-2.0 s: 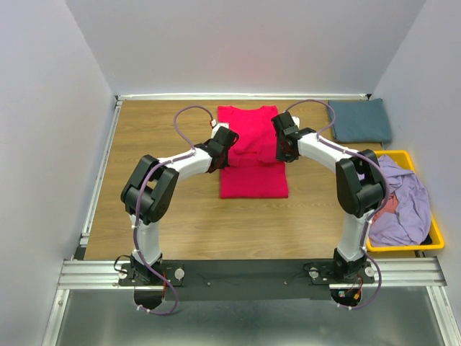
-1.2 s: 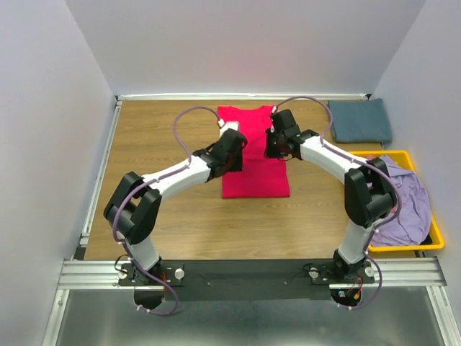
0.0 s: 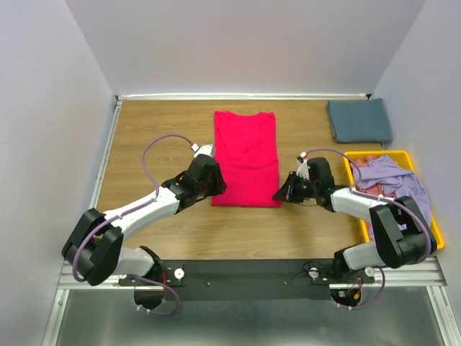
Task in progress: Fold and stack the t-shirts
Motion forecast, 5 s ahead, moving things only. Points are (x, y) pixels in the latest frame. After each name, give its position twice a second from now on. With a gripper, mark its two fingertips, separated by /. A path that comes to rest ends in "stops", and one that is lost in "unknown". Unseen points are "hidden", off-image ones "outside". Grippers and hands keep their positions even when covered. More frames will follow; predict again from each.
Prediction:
robot's left gripper: (219, 186)/(225, 185) (214, 202)/(217, 201) (213, 153)/(218, 152) (208, 154)/(210, 154) (193, 150)/(213, 146) (195, 190)/(217, 191) (197, 194)/(220, 194) (196, 196)/(219, 197) (196, 196)/(219, 196) (196, 197)/(219, 198) (198, 200)/(220, 200)
robot's right gripper: (273, 196)/(273, 196) (281, 200)/(281, 200) (270, 154)/(270, 154) (274, 153)/(274, 153) (276, 147)/(289, 152) (282, 200)/(296, 203) (280, 205)/(291, 206) (280, 204)/(290, 206) (281, 203)/(291, 205) (279, 203)/(283, 204) (279, 203)/(279, 203)

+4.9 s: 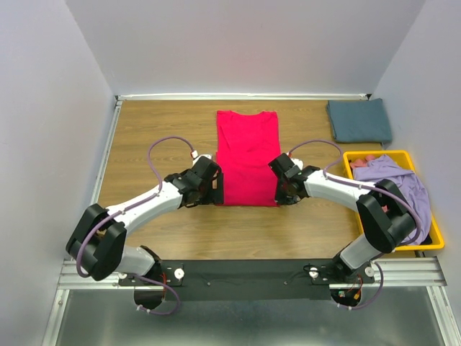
red t-shirt: (249, 160) (249, 160) (249, 160) (249, 160) (248, 166) (245, 180) (241, 185) (236, 177) (235, 172) stops
robot's left gripper: (198, 200)/(220, 200) (207, 202)/(224, 201) (210, 205)/(224, 203) (212, 204)/(222, 201) (218, 201)/(222, 200) (214, 219)/(214, 219) (212, 221)/(212, 221) (201, 177)/(201, 177) (197, 164)/(197, 164) (196, 166)/(196, 166) (198, 161)/(198, 161)
robot's right gripper: (279, 203)/(279, 203) (279, 203)/(279, 203) (278, 202)/(278, 202) (277, 202)/(277, 202) (277, 202)/(277, 202) (280, 219)/(280, 219) (283, 199)/(283, 199) (268, 152)/(268, 152) (259, 138)/(259, 138) (254, 142)/(254, 142) (260, 150)/(260, 150)

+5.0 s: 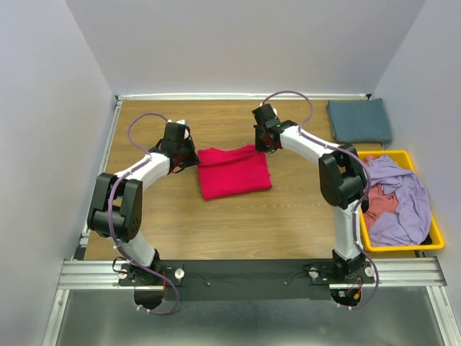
red t-shirt: (234, 172) (237, 168) (241, 168) (245, 167) (247, 167) stops
robot's left gripper: (198, 161)/(198, 161) (202, 156)/(202, 156) (208, 152)/(208, 152) (206, 151)/(213, 150) (202, 136)/(219, 134) (222, 130)/(231, 130) (228, 141)/(234, 141) (228, 141)/(230, 141) (227, 141)/(232, 140) (203, 126)/(221, 122) (226, 152)/(234, 152)
robot's right gripper: (260, 150)/(260, 150) (267, 143)/(267, 143) (274, 152)/(274, 152) (278, 156)/(278, 156) (281, 155)/(281, 155) (281, 157)/(281, 157) (281, 158)/(281, 158) (285, 156)/(285, 156) (288, 161)/(289, 161) (278, 147)/(286, 148) (275, 156)/(276, 156)

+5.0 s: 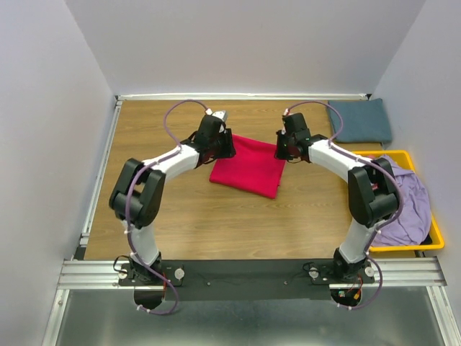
red t-shirt: (249, 166) (245, 165) (241, 165) (241, 165) (241, 165) (240, 165) stops
robot's left gripper: (226, 152)/(235, 152) (217, 157)/(226, 155) (214, 140)/(221, 138) (206, 146)/(208, 145) (212, 154)/(224, 151) (216, 187)/(218, 187) (219, 160)/(238, 161) (258, 181)/(270, 193) (263, 184)/(271, 193) (264, 187)/(269, 193) (261, 187)/(261, 187)
robot's right gripper: (275, 156)/(276, 156) (278, 144)/(279, 144) (261, 129)/(262, 130) (254, 137)/(256, 139) (254, 148)/(257, 150) (257, 182)/(259, 184) (277, 146)/(292, 150) (296, 173)/(316, 181) (299, 181)/(319, 189) stops

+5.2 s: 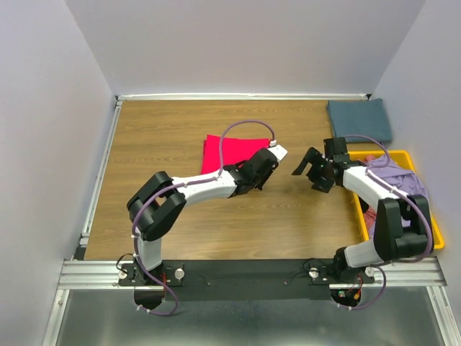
red t-shirt: (236, 163) (237, 162) (240, 160) (256, 151) (289, 137) (316, 127) (331, 121) (344, 117) (351, 120) (358, 119) (362, 118)
robot's left gripper: (260, 176)/(260, 176) (261, 175)/(261, 175) (267, 171)/(267, 171) (242, 149)/(262, 156) (175, 152)/(199, 151) (164, 168)/(186, 164) (166, 169)/(188, 166) (169, 170)/(191, 166) stops
robot's right gripper: (293, 174)/(310, 186) (265, 157)/(274, 170) (255, 166)/(256, 167) (272, 152)/(272, 152) (311, 131)/(311, 131) (331, 109)/(331, 109) (346, 102)/(346, 102) (365, 96)/(365, 96) (370, 116)/(370, 116) (374, 114)/(375, 114) (376, 114)/(394, 110)

